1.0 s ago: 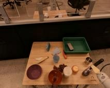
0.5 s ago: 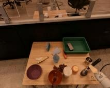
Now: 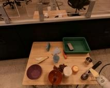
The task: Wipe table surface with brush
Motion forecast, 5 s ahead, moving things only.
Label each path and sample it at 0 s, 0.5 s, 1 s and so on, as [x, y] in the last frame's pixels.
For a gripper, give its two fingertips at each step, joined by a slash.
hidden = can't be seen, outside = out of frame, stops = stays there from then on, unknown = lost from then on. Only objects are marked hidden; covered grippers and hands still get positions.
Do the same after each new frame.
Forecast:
metal scoop with black handle: [91, 71] [94, 71] [94, 68] [92, 67] [93, 69] [95, 71] [95, 67] [94, 67] [95, 71] [95, 70] [93, 68]
robot's right gripper: [91, 68]/[91, 68] [95, 69]/[95, 69] [95, 66]/[95, 66] [93, 64]/[93, 64] [93, 67]/[93, 67] [97, 70]/[97, 70] [98, 65]/[98, 65] [93, 64]/[94, 64] [95, 69]/[96, 69] [99, 69]/[99, 69] [97, 65]/[97, 65]

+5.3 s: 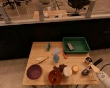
metal scoop with black handle: [91, 67] [92, 72] [97, 74] [96, 70] [93, 68] [89, 72] [94, 73] [92, 69] [88, 68] [91, 72] [94, 70]
robot's right gripper: [93, 65]/[93, 65] [93, 70]/[93, 70] [97, 73]/[97, 73] [99, 66]/[99, 66] [94, 66]/[94, 66] [90, 70]/[90, 70] [95, 72]/[95, 72] [96, 68]/[96, 68] [89, 66]/[89, 66] [91, 71]/[91, 71] [96, 68]/[96, 69]

